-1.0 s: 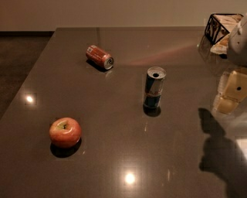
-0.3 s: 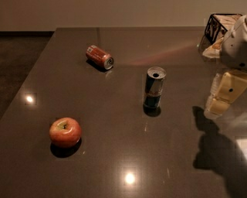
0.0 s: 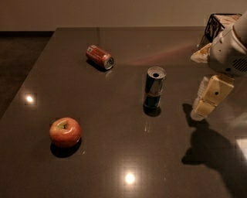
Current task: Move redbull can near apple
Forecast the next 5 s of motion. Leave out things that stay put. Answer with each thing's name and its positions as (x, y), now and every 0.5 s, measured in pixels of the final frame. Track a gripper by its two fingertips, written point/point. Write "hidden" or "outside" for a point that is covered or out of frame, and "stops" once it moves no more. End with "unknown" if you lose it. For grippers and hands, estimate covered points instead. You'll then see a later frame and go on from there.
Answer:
blue and silver Red Bull can: (154, 88) (154, 88) (154, 88) (153, 89) (151, 90) (150, 92) (137, 99) (119, 110) (101, 121) (98, 123) (95, 125)
robot gripper: (195, 118)/(191, 58) (174, 116)/(173, 61) (159, 113)/(160, 61) (150, 108)/(152, 62) (146, 101)/(147, 67) (142, 94)/(142, 72) (128, 99)/(127, 80) (110, 111)/(107, 90) (91, 123)/(86, 101) (88, 125)/(83, 103) (85, 127)/(80, 105)

